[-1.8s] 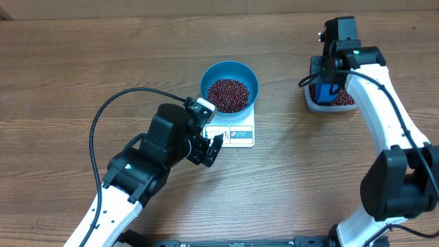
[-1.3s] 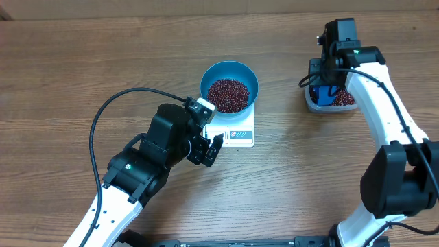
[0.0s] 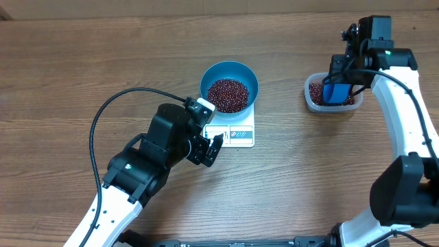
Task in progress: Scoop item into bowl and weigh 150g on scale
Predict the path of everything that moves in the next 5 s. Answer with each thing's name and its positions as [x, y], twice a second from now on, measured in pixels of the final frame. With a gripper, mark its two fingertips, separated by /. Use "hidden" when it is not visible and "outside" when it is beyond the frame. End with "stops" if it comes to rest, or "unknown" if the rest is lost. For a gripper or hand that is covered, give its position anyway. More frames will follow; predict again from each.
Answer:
blue scoop: [336, 91] [333, 93] [330, 93] [332, 93] [335, 93] [336, 89] [338, 84] [333, 81] [326, 77] [319, 73] [293, 66]
robot's right gripper: [338, 72]/[338, 72] [334, 77]/[334, 77] [331, 77]/[331, 77] [332, 77]/[332, 77] [337, 79]/[337, 79] [338, 74]/[338, 74] [340, 69]/[340, 69] [343, 72]/[343, 72] [341, 71]/[341, 71] [327, 66]/[327, 66] [306, 52]/[306, 52]

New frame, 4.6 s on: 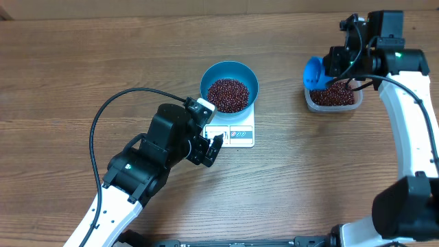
blue scoop: [318, 73] [287, 64] [248, 73] [252, 65] [254, 61] [253, 60] [262, 57] [271, 57] [284, 61] [286, 60] [265, 60]
robot's right gripper: [326, 61]/[326, 61] [294, 54]/[294, 54] [252, 67]/[252, 67] [255, 61]/[255, 61] [256, 58]/[256, 58] [255, 56]/[255, 56] [260, 53]/[260, 53] [282, 47]/[282, 47] [291, 52]/[291, 52] [293, 51]/[293, 51] [273, 51]/[273, 51]

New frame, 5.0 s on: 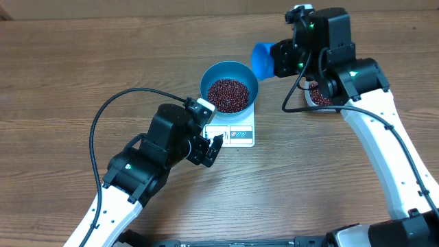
blue scoop: [265, 60] [243, 70] [237, 74] [236, 78] [234, 81] [231, 82] [228, 82] [225, 82] [233, 74] [237, 70] [234, 74]
robot's right gripper: [273, 51]/[273, 51] [248, 60]/[248, 60] [243, 63]/[243, 63] [235, 66]/[235, 66] [235, 71]/[235, 71] [235, 79]/[235, 79] [230, 79]/[230, 79] [229, 72]/[229, 72] [237, 68]/[237, 68] [243, 62]/[243, 62] [237, 65]/[237, 65]

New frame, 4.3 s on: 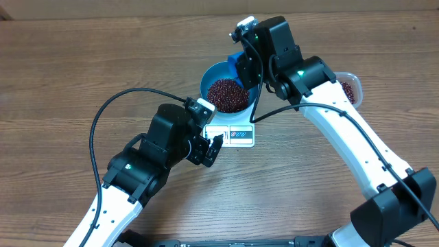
blue scoop: [239, 68] [235, 72] [232, 76] [234, 76] [237, 76] [236, 77] [236, 80] [237, 86] [237, 91] [233, 84] [232, 74]
robot's right gripper: [242, 60]/[242, 60] [240, 63]/[240, 63] [231, 69]/[231, 69] [242, 63]/[242, 63] [244, 64]/[244, 64] [238, 67]/[238, 67] [236, 68]/[236, 68] [236, 74]/[236, 74] [231, 80]/[231, 80] [230, 77]/[230, 77] [234, 67]/[234, 67]

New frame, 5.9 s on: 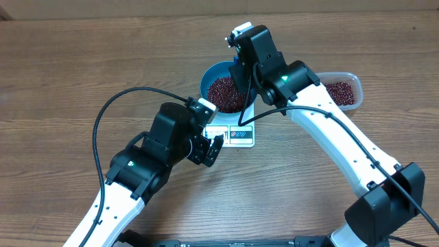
blue scoop: [241, 70] [239, 71] [236, 72] [234, 74] [231, 78] [228, 79] [234, 74] [258, 62] [312, 64] [347, 74] [360, 79]
robot's right gripper: [243, 65]/[243, 65] [243, 65]/[243, 65] [238, 68]/[238, 68] [233, 69]/[233, 69] [232, 70]/[232, 70] [231, 70]/[231, 70] [232, 70]/[232, 70] [269, 50]/[269, 50] [331, 53]/[331, 53] [359, 65]/[359, 65] [361, 64]/[361, 64]

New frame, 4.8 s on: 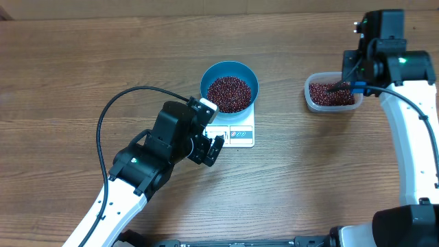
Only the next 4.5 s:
blue scoop: [360, 79] hidden [344, 82] [341, 83] [335, 84] [330, 87] [330, 95] stops
robot's right gripper: [360, 65]/[360, 65] [367, 64]/[367, 64] [357, 64]/[357, 64] [353, 72]/[353, 72] [347, 75]/[347, 75] [345, 75]/[345, 75] [335, 69]/[347, 90] [332, 77]/[350, 105] [344, 89]/[366, 119] [345, 86]/[366, 116]

